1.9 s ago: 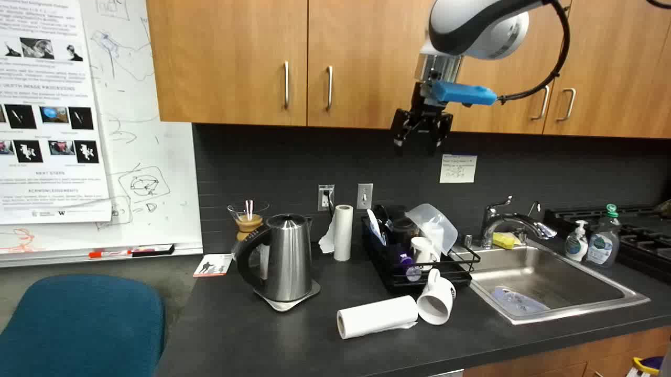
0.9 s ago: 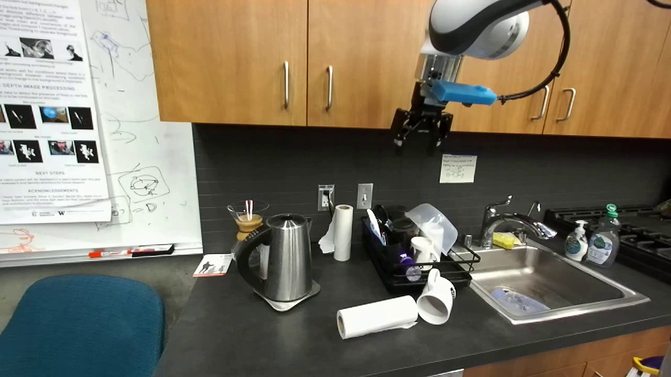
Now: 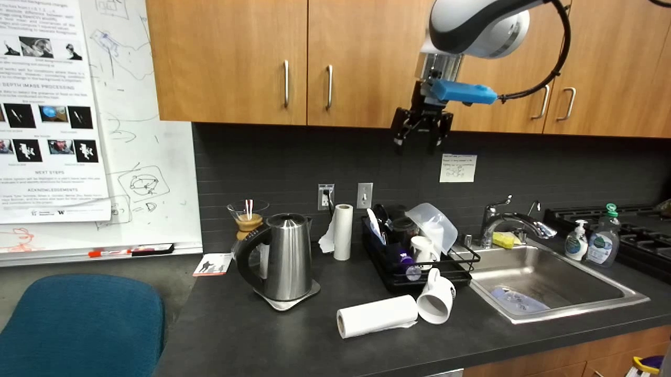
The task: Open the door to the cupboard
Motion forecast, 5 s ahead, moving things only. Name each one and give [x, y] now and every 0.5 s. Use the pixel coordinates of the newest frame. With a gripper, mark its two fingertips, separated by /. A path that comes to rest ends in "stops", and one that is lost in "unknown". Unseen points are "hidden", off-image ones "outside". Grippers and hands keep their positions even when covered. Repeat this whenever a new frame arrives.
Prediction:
gripper: [428, 156]/[400, 156] [427, 155]/[399, 155] [398, 138]/[369, 130] [386, 127]/[357, 117] [362, 124]/[331, 116] [317, 113]/[278, 101] [338, 112]/[300, 103] [349, 109]/[313, 99] [348, 95]/[313, 86] [332, 114]/[299, 110] [331, 113]/[299, 113]

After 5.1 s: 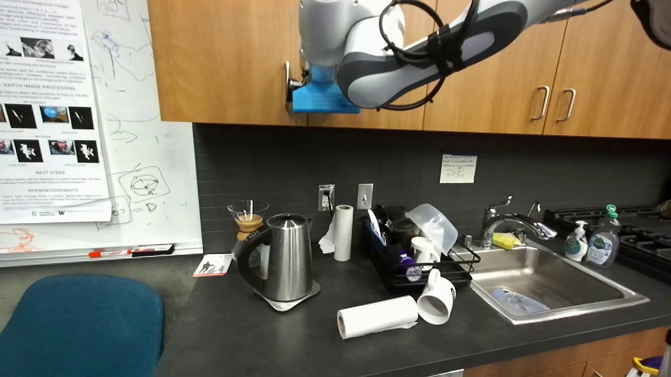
gripper: [334, 109]/[301, 108] [331, 119]/[296, 115] [343, 123]/[306, 121] [347, 87]/[310, 85] [338, 67]/[303, 65] [355, 97]/[323, 96] [361, 104]/[329, 103] [359, 99]/[327, 97] [352, 97]/[326, 96] [334, 97]/[327, 96] [333, 97]/[328, 97]

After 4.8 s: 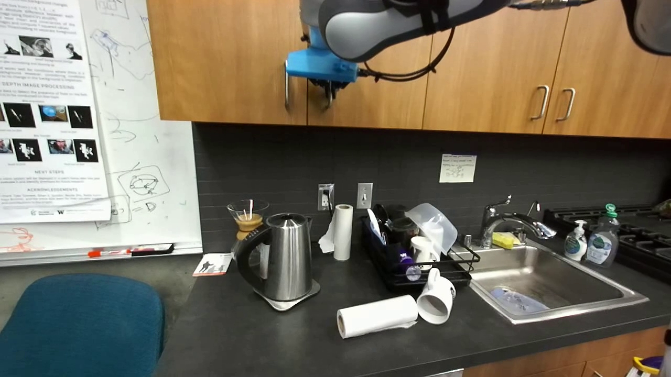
wooden cupboard door: [368, 63] [368, 63] [369, 63] [370, 63] [372, 63] [376, 63] [386, 63] [390, 64] [385, 63] [377, 63] [368, 63]
gripper: [334, 97]/[329, 97] [332, 98]/[327, 98] [331, 98]/[326, 98] [336, 98]/[331, 97] [342, 97]/[337, 96] [353, 96]/[348, 96] [377, 96]/[371, 95] [395, 110]/[381, 107] [406, 168]/[369, 159] [409, 189]/[366, 176] [422, 221]/[377, 207]

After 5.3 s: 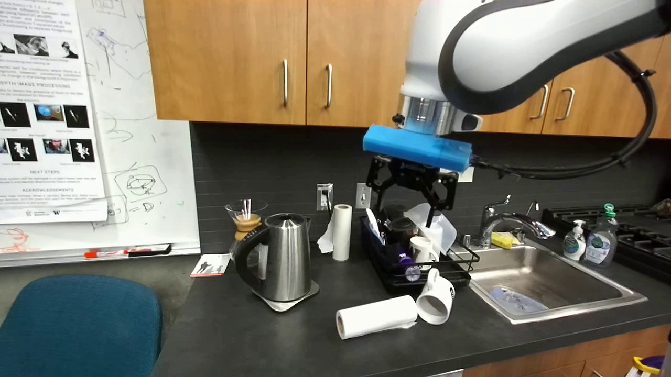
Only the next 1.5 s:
gripper: [427, 226]/[382, 212] [442, 224]/[398, 212] [453, 227]/[409, 216] [452, 228]/[408, 218]

